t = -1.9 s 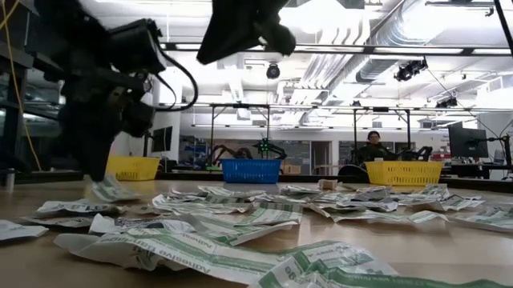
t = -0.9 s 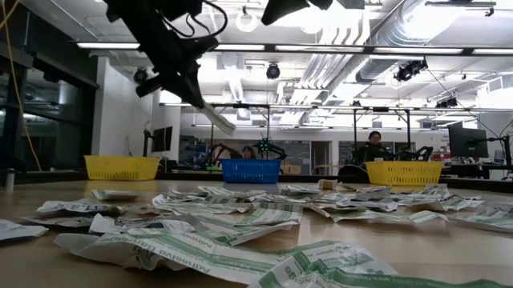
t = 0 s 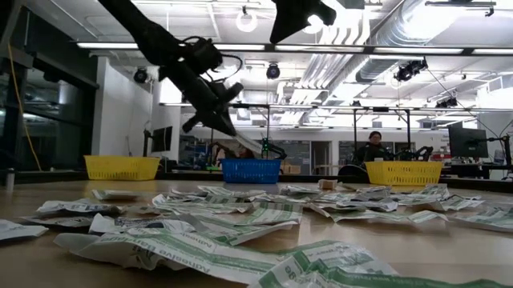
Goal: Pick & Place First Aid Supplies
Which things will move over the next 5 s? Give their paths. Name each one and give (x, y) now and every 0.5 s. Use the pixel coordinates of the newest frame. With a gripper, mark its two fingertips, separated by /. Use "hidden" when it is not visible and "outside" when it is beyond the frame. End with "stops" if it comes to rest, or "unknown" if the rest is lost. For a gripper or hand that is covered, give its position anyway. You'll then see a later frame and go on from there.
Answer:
green and white bandage packet: (248, 144) (256, 154) hidden hidden hidden hidden hidden hidden hidden hidden hidden
robot's left gripper: (236, 126)/(236, 126) (245, 137)/(245, 137) (235, 138)/(241, 135) (197, 141)/(203, 138) (157, 143)/(164, 140) (111, 147)/(117, 141) (92, 159)/(95, 151) (100, 156)/(103, 147) (99, 157)/(102, 148) stops
robot's right gripper: (274, 42)/(274, 42) (277, 44)/(277, 44) (276, 45)/(276, 45) (270, 45)/(270, 45) (271, 40)/(271, 40) (217, 38)/(217, 38) (157, 101)/(157, 101) (129, 155)/(129, 155) (137, 166)/(137, 166) (138, 170)/(138, 170) (135, 200)/(135, 200)

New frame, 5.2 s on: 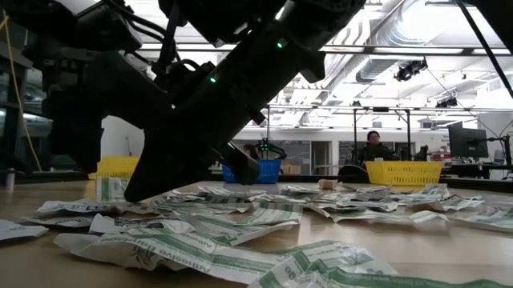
green and white bandage packet: (116, 190) (116, 190) (116, 190) (117, 189) (134, 182) (177, 153) (207, 117) (245, 119) (251, 137) (254, 153) hidden
small white packet: (188, 194) (188, 194) (188, 194) (188, 194) (188, 194) (200, 187) (213, 195) stops
green and white bandage packet: (223, 192) (223, 192) (223, 192) (223, 192) (223, 192) (238, 186) (255, 190) stops
robot's left gripper: (93, 153)/(97, 143) (105, 169)/(111, 159) (104, 171)/(108, 160) (104, 169)/(104, 169) (105, 168)/(105, 168) (166, 107)/(166, 107) (209, 88)/(209, 88) (238, 107)/(238, 107) (243, 125)/(243, 125) (249, 136)/(249, 136) (236, 144)/(243, 138)
robot's right gripper: (137, 203)/(137, 203) (138, 204)/(138, 204) (137, 207)/(137, 207) (135, 206)/(135, 206) (160, 113)/(160, 113) (233, 45)/(233, 45) (273, 63)/(273, 63) (278, 65)/(278, 65) (282, 74)/(282, 74) stops

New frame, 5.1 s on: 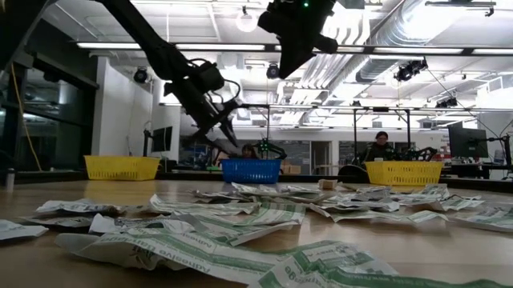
robot's left gripper: (231, 144)/(239, 138) (206, 143)/(215, 136) (182, 150)/(194, 140) (165, 153)/(179, 141) (164, 157)/(179, 144) (164, 159)/(179, 146) (172, 160)/(188, 147) (179, 187)/(197, 173) (189, 189)/(206, 176) (192, 195)/(207, 184) (195, 193)/(196, 193)
robot's right gripper: (283, 78)/(283, 78) (264, 102)/(264, 102) (247, 119)/(247, 119) (237, 151)/(237, 151) (230, 166)/(230, 166) (231, 192)/(231, 192) (233, 196)/(233, 196) stops

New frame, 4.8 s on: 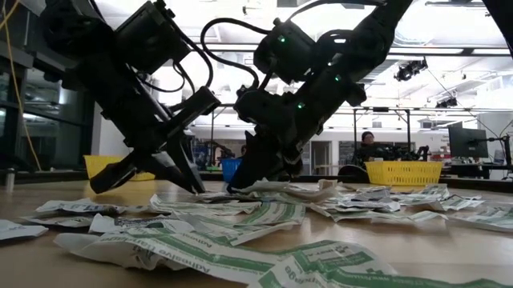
small white packet: (212, 195) (214, 194) (192, 154) (169, 138) (146, 128) (143, 143) (141, 152) hidden hidden hidden hidden
green and white bandage packet: (261, 187) (262, 189) (241, 191) (237, 191) stops
robot's left gripper: (195, 193)/(196, 193) (197, 189)/(197, 188) (181, 137)/(182, 137) (143, 109)/(143, 109) (138, 114)/(138, 114) (132, 132)/(132, 132) (134, 142)/(136, 142) (140, 137)/(149, 135) (157, 126)/(165, 122) (147, 135)/(156, 127) (151, 125)/(158, 114)
robot's right gripper: (236, 199)/(236, 199) (237, 145)/(237, 145) (258, 85)/(258, 85) (264, 92)/(264, 92) (268, 98)/(268, 98) (270, 101)/(270, 101) (270, 101)/(270, 101) (274, 106)/(274, 106) (272, 101)/(272, 101) (249, 105)/(249, 105) (249, 154)/(249, 154)

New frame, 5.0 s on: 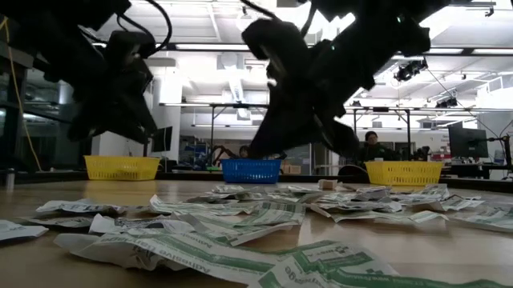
robot's left gripper: (151, 125)/(158, 114) (175, 137)/(182, 125) (181, 148)/(189, 136) (182, 148)/(190, 136) (191, 139)/(199, 127) (213, 142)/(222, 129) (219, 155)/(228, 142) (217, 158)/(227, 147) (219, 157)/(228, 145) (220, 161)/(229, 150) (234, 159)/(243, 147)
robot's right gripper: (249, 154)/(249, 154) (247, 169)/(247, 169) (249, 169)/(249, 169) (248, 179)/(248, 179) (250, 199)/(250, 199) (251, 202)/(251, 202) stops

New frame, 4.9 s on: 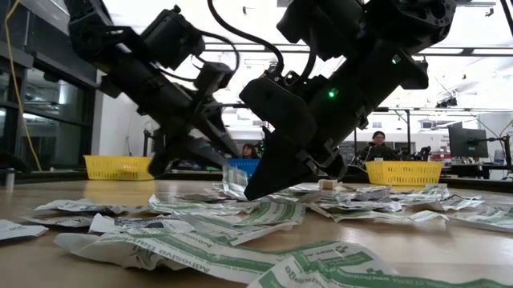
green and white bandage packet: (237, 183) (237, 184) (237, 186) (245, 170) (250, 136) (251, 132) (251, 148) (248, 155) (247, 158) hidden hidden
robot's left gripper: (233, 154)/(242, 142) (231, 167)/(240, 156) (235, 162)/(235, 162) (235, 159)/(236, 159) (246, 96)/(246, 96) (241, 112)/(241, 112) (248, 134)/(248, 134) (248, 142)/(251, 139) (239, 150)/(248, 144) (233, 138)/(242, 134) (233, 107)/(239, 100)
robot's right gripper: (253, 203)/(253, 203) (254, 204)/(254, 204) (253, 201)/(253, 201) (261, 124)/(261, 124) (285, 67)/(285, 67) (290, 74)/(290, 74) (294, 86)/(294, 86) (300, 94)/(300, 94) (322, 120)/(322, 120) (327, 127)/(327, 127) (329, 128)/(329, 128)

